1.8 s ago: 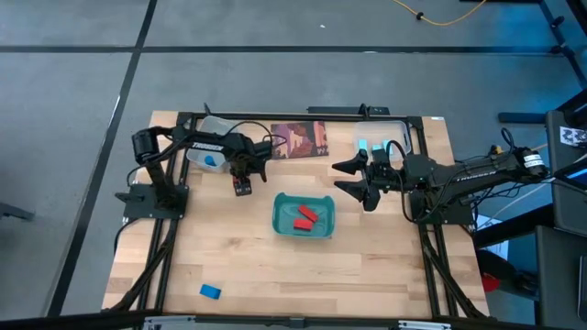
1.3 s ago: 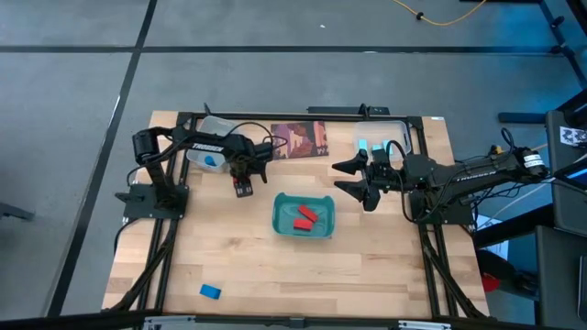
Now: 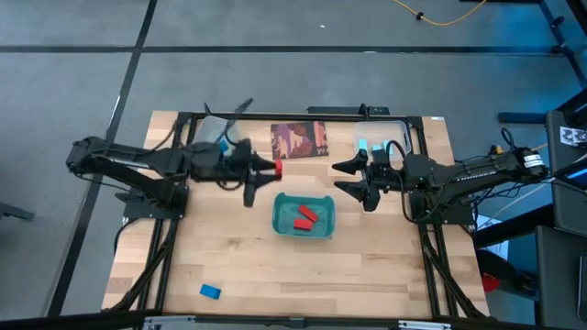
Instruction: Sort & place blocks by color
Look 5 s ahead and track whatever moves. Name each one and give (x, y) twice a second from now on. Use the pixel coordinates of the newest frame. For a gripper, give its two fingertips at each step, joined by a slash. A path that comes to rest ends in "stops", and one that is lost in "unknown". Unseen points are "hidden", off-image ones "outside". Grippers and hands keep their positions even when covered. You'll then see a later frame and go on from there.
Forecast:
red block: (278, 169) (286, 177) (295, 185) (303, 196) (301, 211) (300, 216) (297, 216) (294, 216) stops
robot's left gripper: (281, 167)/(282, 175) (290, 185)/(290, 192) (290, 187)/(290, 194) (302, 195)/(302, 202) (301, 208)/(301, 215) (297, 210)/(297, 217) (296, 209)/(296, 219) (292, 207)/(293, 221) (296, 175)/(297, 191) (272, 174)/(270, 189) (268, 174)/(266, 189)

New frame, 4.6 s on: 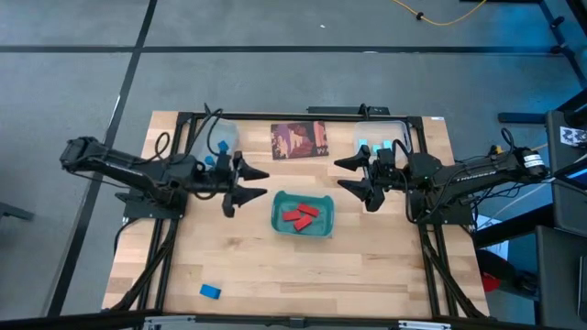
blue block: (210, 291) (210, 291) (210, 291) (210, 291) hidden hidden hidden hidden hidden hidden (247, 228)
robot's left gripper: (270, 176)/(268, 190) (268, 174)/(266, 189) (260, 205)/(256, 220) (233, 278)/(227, 296) (216, 288)/(211, 306) (214, 286)/(209, 302) (215, 285)/(210, 301) (216, 286)/(210, 301) (216, 286)/(212, 298) (217, 285)/(215, 294) (246, 228)/(246, 236)

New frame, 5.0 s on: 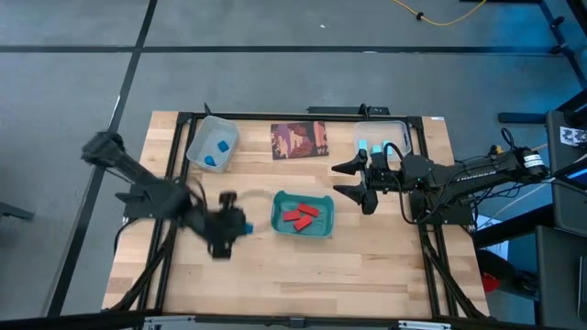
blue block: (247, 228) (257, 190) (261, 175) (262, 164) (258, 127) hidden (212, 150) stops
robot's left gripper: (246, 228)/(246, 236) (263, 176)/(262, 182) (266, 173)/(266, 179) (266, 171)/(266, 178) (248, 117)/(253, 122) (211, 128)/(217, 130) (208, 144)/(214, 146) (207, 143)/(216, 146) (213, 134)/(221, 136) (234, 87)/(239, 92) (255, 144)/(254, 153)

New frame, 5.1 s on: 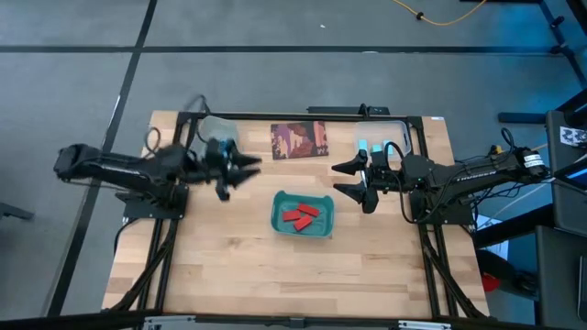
robot's left gripper: (261, 158)/(260, 168) (266, 174)/(264, 185) (240, 168)/(240, 170) (220, 168)/(220, 168) (223, 175)/(223, 175) (231, 182)/(231, 182) stops
robot's right gripper: (334, 185)/(332, 168) (334, 185)/(332, 168) (334, 185)/(332, 168) (334, 185)/(332, 168) (334, 185)/(332, 168) (334, 185)/(332, 169) (345, 188)/(341, 179) (387, 180)/(387, 180) (401, 176)/(401, 176) (400, 176)/(400, 176) (382, 186)/(382, 186)

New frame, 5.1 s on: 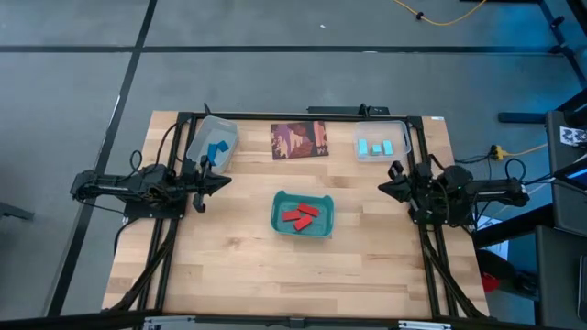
robot's right gripper: (380, 187)/(380, 187) (376, 191)/(376, 191) (369, 197)/(369, 197) (369, 198)/(369, 197) stops

